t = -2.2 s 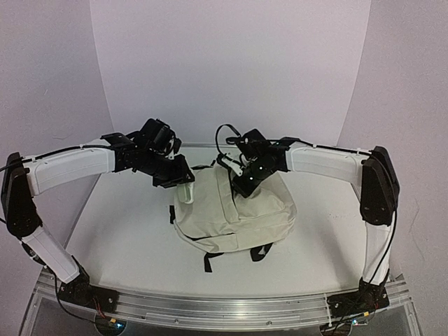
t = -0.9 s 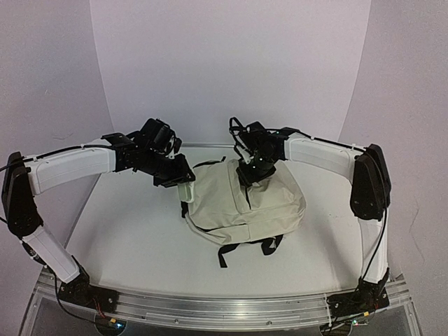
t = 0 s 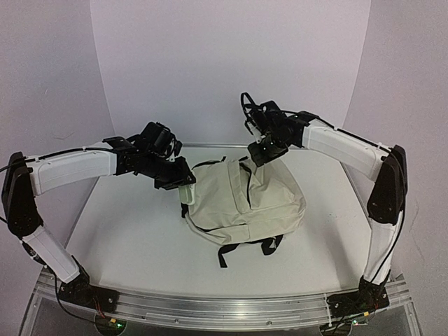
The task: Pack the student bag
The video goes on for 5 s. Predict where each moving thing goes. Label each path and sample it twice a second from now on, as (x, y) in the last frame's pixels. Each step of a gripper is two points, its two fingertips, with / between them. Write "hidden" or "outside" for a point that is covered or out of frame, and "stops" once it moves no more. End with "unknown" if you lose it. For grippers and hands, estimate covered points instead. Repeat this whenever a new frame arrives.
small pale green case: (187, 193) (187, 193) (188, 194) (190, 195) (194, 191) (205, 176) (221, 176) (237, 178) (246, 180) stops
left gripper: (195, 182)/(178, 187) (196, 182)/(179, 187) (197, 183)/(180, 188) (198, 184)/(182, 189) (201, 179)/(186, 185) (210, 164)/(199, 170) (226, 164)/(216, 173) (241, 167)/(232, 177) (249, 170)/(240, 180) (247, 172)/(237, 182) (249, 174)/(240, 183)
right gripper: (252, 159)/(258, 167) (245, 173)/(252, 178) (245, 177)/(252, 181) (250, 173)/(257, 178) (249, 173)/(255, 180) (246, 171)/(253, 180) (247, 169)/(252, 176) (249, 167)/(252, 172) stops

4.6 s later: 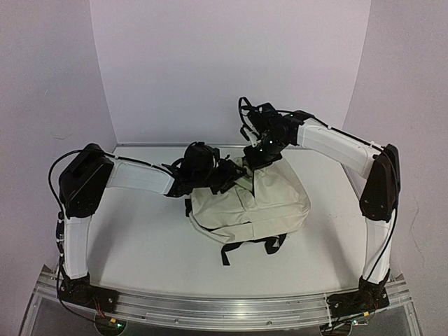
left gripper: (246, 172)/(237, 182) (251, 174)/(242, 183) (251, 173)/(240, 183) (244, 176)/(237, 182) (243, 180)/(240, 182) (252, 181)/(250, 183) (245, 180)/(237, 186) (236, 179)/(221, 189) (222, 192)/(203, 204) (210, 199)/(193, 210) (205, 192)/(198, 197)
right gripper: (250, 167)/(253, 171) (250, 167)/(253, 171) (250, 167)/(253, 171) (250, 167)/(253, 171) (250, 167)/(253, 171) (249, 167)/(252, 171) (247, 172)/(252, 176) (245, 178)/(251, 181) (255, 166)/(264, 169) (262, 158)/(274, 160) (259, 161)/(272, 162)

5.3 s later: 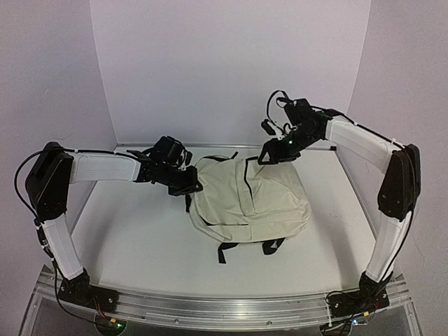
beige backpack: (249, 200) (249, 200) (248, 200) (248, 200) (242, 200) (238, 199) stops
left gripper: (203, 188)/(201, 190) (203, 188)/(200, 190) (201, 188)/(199, 190) (201, 188)/(199, 190) (195, 186)/(193, 188) (192, 184)/(190, 187) (191, 185)/(188, 187) (190, 186)/(188, 188) (190, 186)/(188, 188) (190, 186)/(188, 188) (191, 183)/(184, 186)
right gripper: (258, 162)/(271, 164) (242, 168)/(256, 169) (235, 170)/(249, 171) (231, 172)/(246, 174) (233, 181)/(241, 185) (243, 158)/(250, 160) (241, 157)/(251, 159) (236, 158)/(247, 162) (233, 156)/(243, 161) (233, 156)/(238, 160) (235, 154)/(237, 157)

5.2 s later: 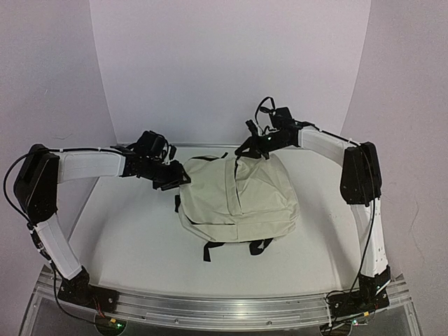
beige backpack: (237, 200) (237, 200) (237, 202) (237, 201) (239, 204) (236, 204) (234, 203) (230, 200) (230, 200) (229, 196) (225, 197)
left gripper: (191, 181)/(181, 186) (202, 151)/(185, 158) (223, 158)/(211, 164) (229, 160)/(217, 161) (225, 164)/(223, 166) (221, 164)/(219, 166) (217, 164)/(215, 165) (211, 162)/(209, 164) (211, 162)/(209, 164) (206, 163)/(204, 165) (196, 175)/(194, 176)
right gripper: (235, 153)/(237, 155) (231, 158)/(233, 160) (227, 163)/(230, 165) (227, 152)/(229, 154) (226, 156)/(228, 158) (229, 174)/(232, 176) (233, 187)/(236, 189) (239, 204)/(242, 206) (243, 213)/(245, 215) (247, 204)/(250, 207) (265, 183)/(267, 186)

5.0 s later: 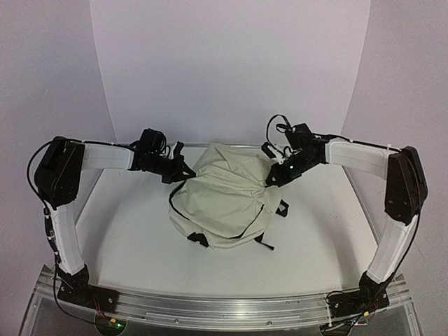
left gripper: (196, 175)/(194, 176) (190, 176)/(178, 182) (201, 176)/(189, 181) (204, 176)/(192, 182) (203, 178)/(191, 185) (202, 181)/(189, 188) (201, 183)/(188, 191) (187, 185)/(171, 197) (188, 197)/(171, 211) (189, 185)/(172, 199) (166, 158)/(146, 171)
right gripper: (265, 183)/(267, 186) (272, 176)/(284, 176) (269, 184)/(284, 183) (272, 188)/(287, 189) (270, 187)/(285, 190) (266, 184)/(280, 189) (262, 176)/(275, 183) (258, 180)/(272, 187) (262, 198)/(276, 204) (262, 186)/(280, 191) (283, 152)/(301, 155)

